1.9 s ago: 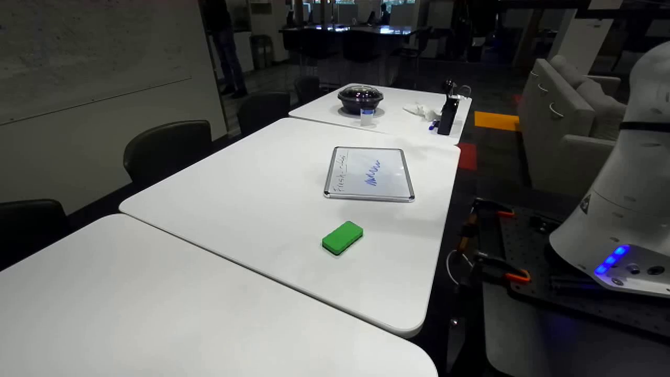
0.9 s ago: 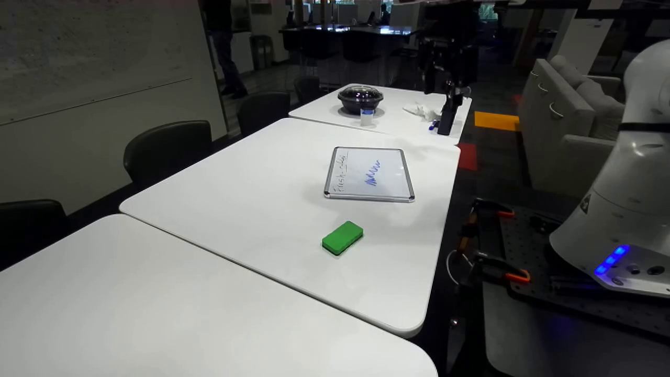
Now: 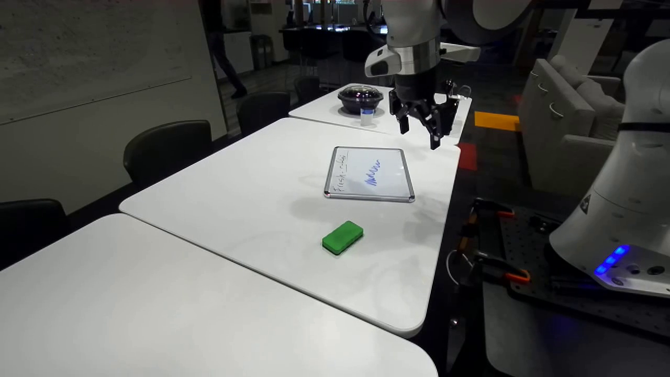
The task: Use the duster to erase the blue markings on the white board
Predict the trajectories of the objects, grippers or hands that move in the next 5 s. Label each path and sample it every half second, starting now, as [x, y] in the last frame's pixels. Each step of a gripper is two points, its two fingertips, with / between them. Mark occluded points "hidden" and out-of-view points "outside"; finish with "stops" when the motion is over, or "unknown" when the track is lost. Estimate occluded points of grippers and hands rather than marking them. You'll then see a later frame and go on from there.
green duster: [342, 238] [342, 238] [342, 238] [342, 238] [342, 238] [342, 238] [342, 238] [342, 238] [342, 238] [338, 235] [337, 191]
gripper: [405, 133]/[433, 147] [371, 147]/[398, 164] [363, 183]/[391, 199] [354, 204]/[381, 220] [351, 208]/[377, 224] [344, 214]/[370, 231] [337, 220]/[362, 237] [333, 225]/[358, 241] [333, 232]/[355, 246] [334, 233]/[349, 244] [330, 188]/[340, 201]

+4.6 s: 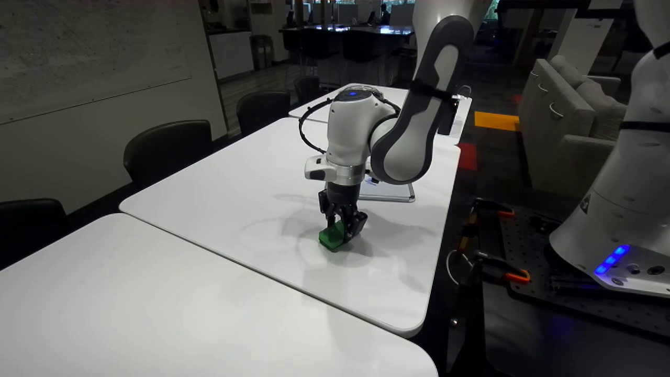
green duster: [337, 234] [338, 184] [346, 172] [356, 165] [368, 173] [371, 180] [368, 173] [372, 166] [377, 160] [372, 161] [370, 167]
gripper: [331, 229]/[346, 240] [333, 179]/[341, 191] [349, 157]/[352, 167] [353, 160]/[355, 170] [367, 170]/[368, 180] [369, 176]/[369, 186] [369, 169]/[367, 178] [379, 159]/[375, 167] [381, 153]/[376, 161] [374, 158]/[370, 165] [369, 163]/[368, 171]

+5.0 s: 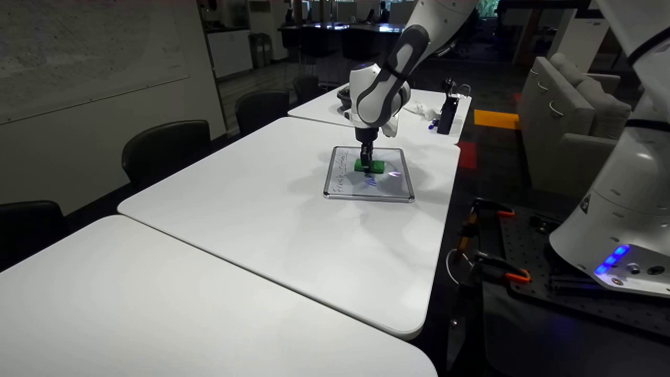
green duster: [370, 167] [371, 177] [374, 177] [378, 176] [383, 168] [383, 158] [381, 160] [378, 171] [358, 194] [325, 224] [319, 239]
gripper: [369, 163]/[368, 171] [369, 174]/[370, 183] [369, 183]/[371, 193] [372, 179]/[373, 188] [385, 164]/[383, 172] [385, 154]/[381, 161] [380, 154]/[378, 161] [378, 161]/[383, 168] [356, 188]/[368, 198] [314, 223]/[330, 239] [311, 227]/[327, 243]

